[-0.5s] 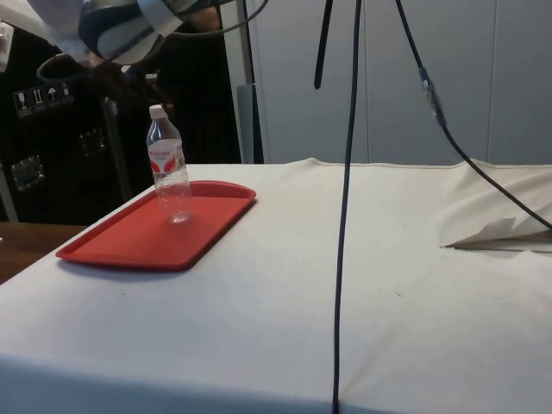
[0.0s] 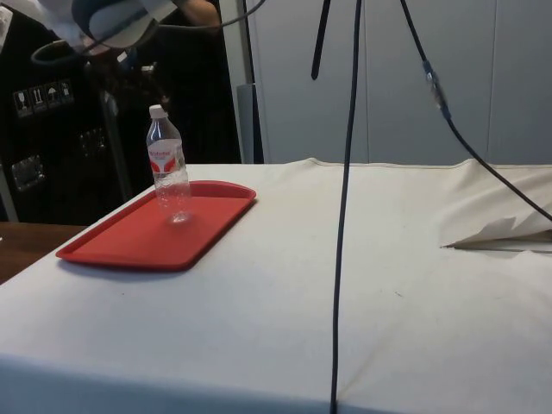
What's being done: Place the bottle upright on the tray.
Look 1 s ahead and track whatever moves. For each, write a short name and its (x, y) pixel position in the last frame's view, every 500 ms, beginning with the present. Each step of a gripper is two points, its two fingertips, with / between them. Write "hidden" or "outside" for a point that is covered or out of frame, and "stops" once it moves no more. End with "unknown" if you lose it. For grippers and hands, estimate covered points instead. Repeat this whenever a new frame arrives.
black robot gripper: (122, 106)/(166, 103) (127, 101)/(171, 96) (135, 98)/(180, 93)

